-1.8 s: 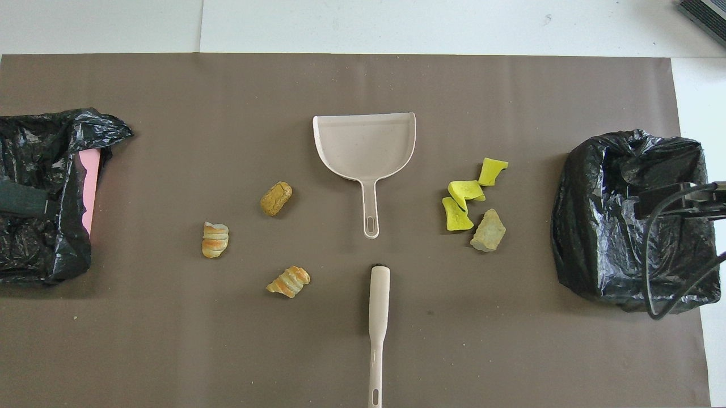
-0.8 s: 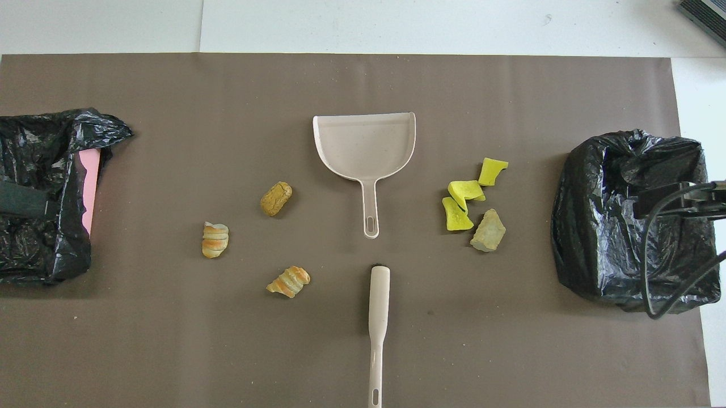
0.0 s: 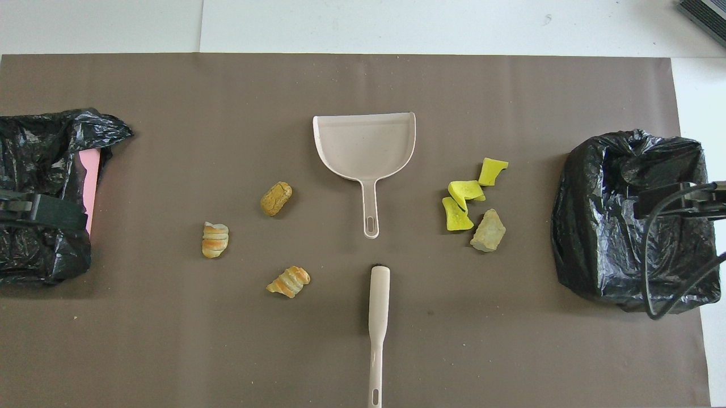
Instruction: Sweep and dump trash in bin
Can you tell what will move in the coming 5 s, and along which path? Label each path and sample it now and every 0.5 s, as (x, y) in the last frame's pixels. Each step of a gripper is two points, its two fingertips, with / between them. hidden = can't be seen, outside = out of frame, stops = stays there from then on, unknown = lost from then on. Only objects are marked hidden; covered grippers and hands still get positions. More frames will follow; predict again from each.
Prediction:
beige hand brush: (378, 335) (378, 335) (378, 335) (378, 335) (378, 335) (378, 335) (372, 336) (355, 335) (310, 313) (264, 283) (228, 276)
robot's left gripper: (79, 221)/(9, 216) (157, 257)/(92, 244) (263, 287)/(205, 275) (341, 321)/(290, 312) (390, 352)/(346, 345) (390, 362)/(349, 355) (375, 363)/(363, 362) (351, 363)/(338, 363) (304, 329)/(292, 329) (252, 293)/(240, 294) (222, 293)/(209, 295)
robot's right gripper: (708, 211)/(639, 210) (708, 212)/(639, 210) (708, 212)/(639, 210) (707, 212)/(638, 211) (706, 214)/(638, 213) (706, 214)/(637, 213) (706, 215)/(637, 213) (706, 215)/(637, 213) (627, 195)/(564, 197) (496, 176)/(445, 174) (409, 184)/(365, 182)

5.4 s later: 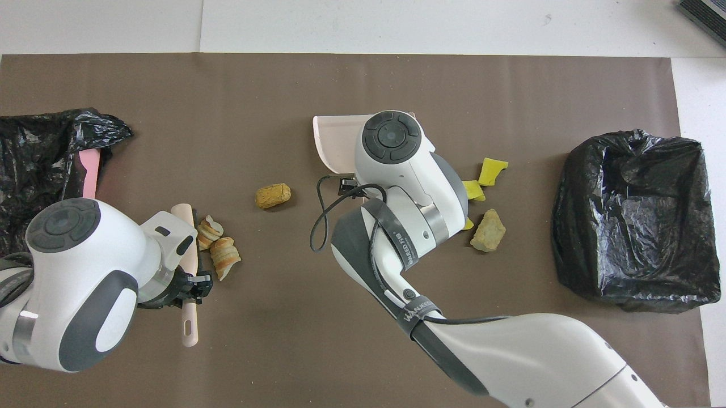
beige dustpan: (365, 161) (365, 161) (369, 162) (373, 155) (371, 167) (362, 204) (355, 210) stops
beige hand brush: (186, 274) (169, 275) (185, 288) (209, 286) (212, 281) (205, 278) (217, 275) (252, 274) (290, 269) (299, 242) (248, 211)
brown bread nugget: (273, 196) (273, 196) (273, 196) (273, 196) (273, 196) (273, 196) (273, 196) (289, 187) (310, 175) stops
small striped pastry: (206, 233) (205, 233) (213, 230) (225, 224) (233, 220) (233, 220) (236, 218) (265, 209) (298, 199) stops
striped croissant: (225, 257) (225, 257) (227, 257) (233, 255) (238, 252) (239, 254) (243, 251) (275, 245) (314, 241) (338, 240) (344, 240)
robot's left gripper: (196, 296)/(182, 300) (179, 306)/(166, 311) (210, 311)/(198, 315) (230, 302)/(218, 306) (227, 301)/(215, 305) (215, 297)/(204, 301) (253, 293)/(241, 296) (305, 300)/(293, 300) (331, 289)/(319, 289) (282, 244)/(270, 245) (257, 242)/(246, 242)
robot's right gripper: (398, 195)/(355, 194) (395, 203)/(360, 204) (383, 210)/(369, 210) (417, 191)/(405, 198) (440, 195)/(435, 209) (419, 211)/(417, 225) (415, 216)/(412, 230) stops

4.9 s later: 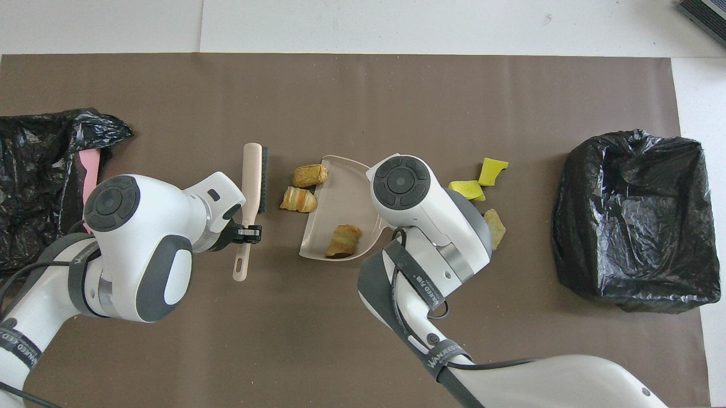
beige dustpan: (354, 210) (354, 210) (354, 210) (363, 204) (463, 179) (612, 171) (685, 198) (700, 221) (704, 228) (709, 230) (712, 226)
beige hand brush: (248, 211) (283, 232) (302, 241) (288, 236) (306, 277) (335, 340) (344, 366) stops
brown bread nugget: (310, 175) (333, 181) (342, 184) (343, 176) (443, 148) (589, 139) (658, 168) (669, 193) (661, 203) (642, 212) (620, 213)
small striped pastry: (298, 199) (326, 207) (347, 213) (354, 207) (450, 183) (595, 178) (670, 203) (691, 222) (688, 227) (671, 233) (645, 234)
striped croissant: (344, 240) (347, 239) (349, 238) (355, 233) (450, 211) (595, 208) (677, 231) (704, 247) (706, 252) (702, 253) (681, 262)
robot's left gripper: (254, 239)/(243, 239) (303, 269)/(292, 266) (297, 260)/(286, 259) (289, 259)/(277, 260) (321, 300)/(309, 301) (344, 371)/(331, 373) (351, 400)/(339, 401) (355, 395)/(333, 398) (365, 329)/(320, 333) (315, 221)/(264, 223) (193, 178)/(130, 176)
robot's right gripper: (416, 217)/(413, 231) (416, 217)/(413, 231) (417, 218)/(413, 231) (437, 205)/(433, 219) (565, 177)/(558, 193) (710, 192)/(704, 209) outside outside outside outside outside

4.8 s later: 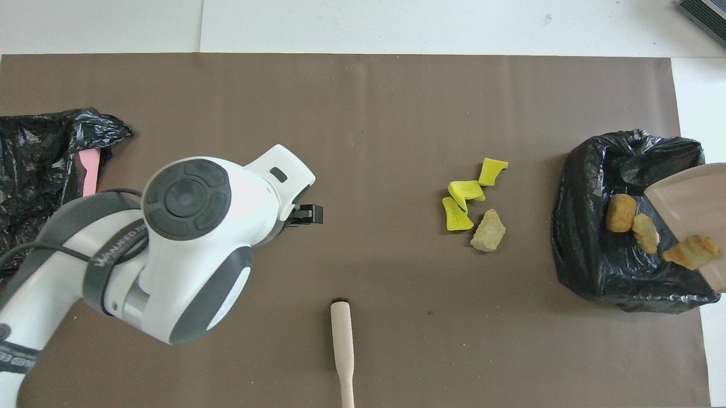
beige dustpan: (710, 227) (705, 213) (663, 178) (599, 160) (478, 146) (391, 152) (347, 161) (344, 166) (342, 173) stops
striped croissant: (692, 252) (667, 275) (667, 275) (667, 275) hidden (667, 275) stops
robot's left gripper: (234, 184)/(175, 182) (101, 170)/(32, 166) (60, 183)/outside (53, 184)/outside (67, 186)/outside (68, 188)/outside (69, 188)/outside (71, 189)/(0, 187) (69, 190)/outside (94, 196)/(24, 191) (197, 197)/(138, 184)
robot's right gripper: outside outside outside (605, 197)/(590, 211) (465, 208)/(448, 213) (377, 212)/(362, 213) (352, 218)/(338, 217) (354, 224)/(330, 223) (366, 239)/(319, 237) (357, 347)/(308, 351) outside

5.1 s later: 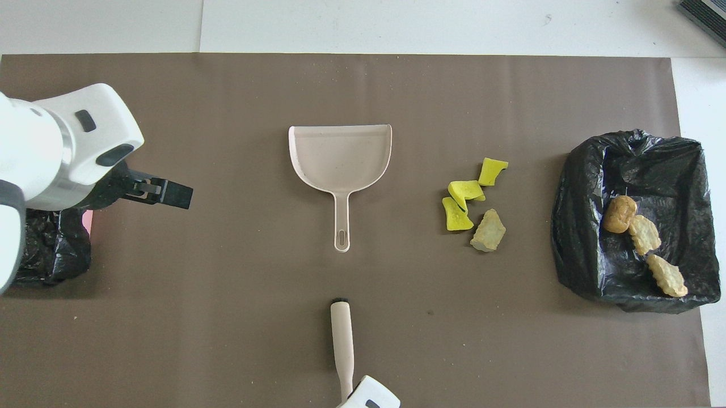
beige dustpan: (341, 173) (341, 173) (341, 173) (341, 173) (341, 173) (337, 170) (329, 166) (322, 190) (346, 237) stops
beige hand brush: (345, 368) (345, 368) (343, 369) (349, 367) (406, 334) (508, 240) (536, 200) (512, 197) (520, 210) (536, 239) (507, 248)
yellow sponge scrap: (492, 171) (492, 171) (492, 171) (492, 171) (492, 171) (492, 171) (492, 171) (478, 180) (455, 196) stops
yellow sponge scrap: (465, 193) (465, 193) (465, 193) (465, 193) (465, 193) (465, 193) (465, 193) (453, 199) (425, 209) stops
yellow sponge scrap: (456, 215) (456, 215) (456, 215) (456, 215) (456, 215) (456, 215) (456, 215) (451, 220) (442, 227) stops
robot's left gripper: (213, 196)/(156, 184) (314, 206)/(267, 199) (350, 209)/(307, 207) (359, 213)/(317, 211) (354, 216)/(324, 214) (339, 208)/(325, 207) (295, 217)/(283, 209) (282, 235)/(276, 222) (296, 261)/(292, 248) stops
robot's right gripper: outside outside outside outside (453, 360)/(439, 360) (539, 259)/(525, 261) (553, 218)/(540, 221) (492, 243)/(480, 246) (533, 243)/(520, 242) (548, 275)/(534, 276) (504, 283)/(492, 284)

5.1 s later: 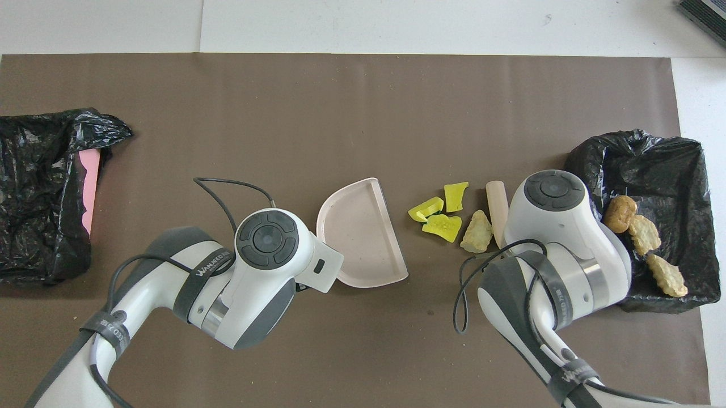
beige dustpan: (349, 237) (349, 237) (345, 234) (328, 222) (279, 210) (180, 196) (43, 198) (2, 209) hidden hidden hidden
beige hand brush: (504, 249) (423, 255) (391, 257) (403, 270) (398, 293) (377, 319) (378, 334) (383, 337) stops
yellow sponge scrap: (455, 196) (401, 206) (365, 205) (356, 198) (309, 186) (211, 172) (87, 164) hidden hidden (5, 198) (5, 198)
yellow sponge scrap: (425, 209) (383, 209) (348, 209) (331, 199) (283, 186) (182, 170) (58, 170) hidden hidden hidden hidden
yellow sponge scrap: (442, 227) (369, 223) (339, 228) (317, 217) (267, 205) (166, 192) (50, 197) hidden hidden hidden hidden
pale pastry wedge: (476, 232) (399, 242) (365, 247) (345, 239) (296, 228) (199, 218) (94, 214) hidden hidden (5, 244) (5, 244)
robot's left gripper: (299, 261)/(294, 247) (299, 261)/(294, 247) (296, 258)/(291, 244) (275, 243)/(271, 230) (218, 223)/(215, 208) (79, 224)/(75, 208) outside outside outside outside outside
robot's right gripper: (496, 283)/(483, 284) (425, 295)/(413, 295) (389, 300)/(377, 299) (426, 317)/(413, 319) (397, 347)/(383, 347) (380, 364)/(367, 364) (383, 376)/(371, 376) (394, 384)/(381, 385) (393, 382)/(381, 382) (398, 369)/(372, 369) (396, 346)/(350, 346)

